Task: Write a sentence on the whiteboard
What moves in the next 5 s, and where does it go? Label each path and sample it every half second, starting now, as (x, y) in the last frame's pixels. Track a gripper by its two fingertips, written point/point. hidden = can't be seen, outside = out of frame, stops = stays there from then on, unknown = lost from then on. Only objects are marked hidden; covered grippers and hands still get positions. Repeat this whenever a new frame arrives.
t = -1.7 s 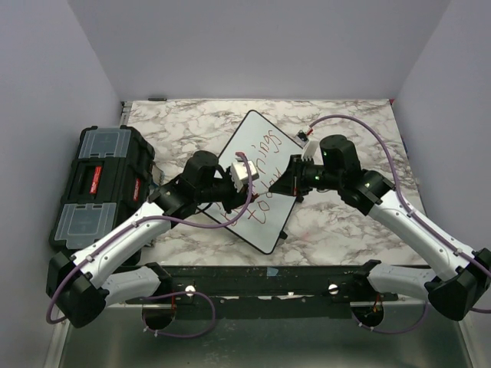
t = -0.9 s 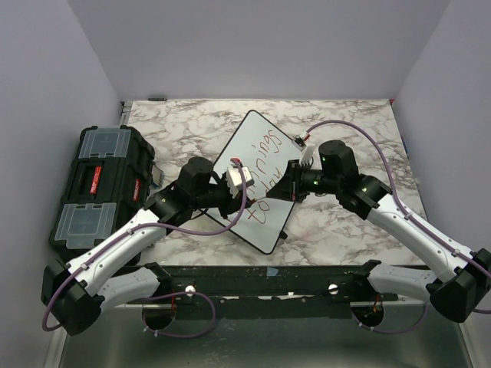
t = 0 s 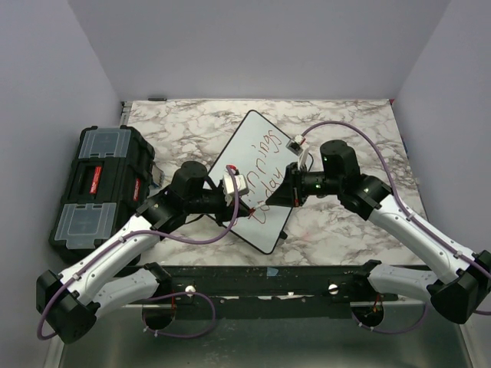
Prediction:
white marker pen: (271, 202) (275, 199) (279, 195) (280, 193) stops
red marker cap: (250, 212) (254, 206) (257, 201) (258, 199) (258, 198) stops
robot's left gripper: (251, 212)/(251, 212) (253, 207)/(253, 207) (257, 202)/(257, 202) (257, 199)/(257, 199) stops
robot's right gripper: (266, 201)/(268, 200) (270, 198)/(271, 197) (275, 192)/(277, 191) (279, 188)/(280, 187) (276, 193)/(278, 192) (278, 192)/(279, 191) stops

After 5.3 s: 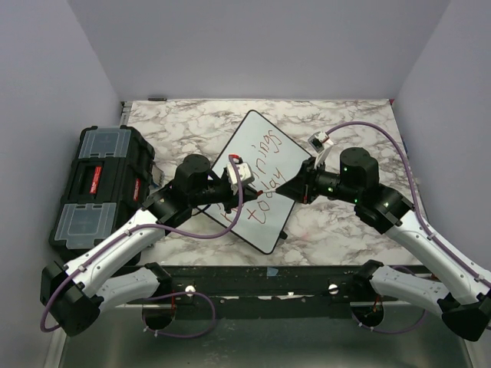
white marker pen: (280, 190) (278, 190) (278, 189) (278, 189) (276, 188) (273, 190) (270, 192) (272, 196) (276, 203) (286, 200) (311, 208)
red marker cap: (258, 193) (257, 192) (257, 192) (257, 192) (257, 193) (255, 196) (254, 202) (259, 210) (268, 217) (281, 212) (309, 222)
robot's left gripper: (257, 194)/(257, 194) (257, 194)/(257, 194) (257, 194)/(257, 194) (257, 194)/(257, 194) (257, 194)/(257, 194) (256, 197)/(256, 197) (255, 202)/(255, 202) (259, 210)/(259, 210) (272, 215)/(272, 215) (276, 197)/(277, 199) (261, 186)/(267, 199)
robot's right gripper: (277, 189)/(279, 188) (275, 190)/(276, 189) (275, 188)/(277, 187) (275, 187)/(276, 186) (274, 187)/(275, 186) (268, 191)/(269, 190) (263, 196)/(264, 194) (261, 200)/(262, 199) (262, 198)/(262, 197) (269, 181)/(271, 180) (310, 198)/(312, 198)

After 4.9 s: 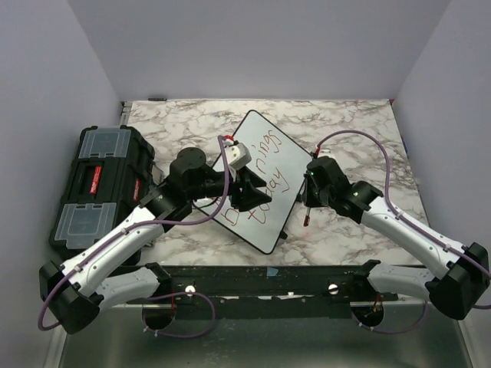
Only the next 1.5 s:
white marker pen: (309, 207) (321, 213) (331, 215) (333, 215)
red marker cap: (307, 221) (320, 227) (330, 229) (332, 229)
robot's left gripper: (267, 185)/(272, 197) (223, 189)/(237, 202) (192, 200)/(211, 212) (175, 199)/(201, 208)
robot's right gripper: (304, 196)/(306, 196) (320, 204)/(323, 205) (315, 198)/(342, 202) (317, 178)/(346, 182)

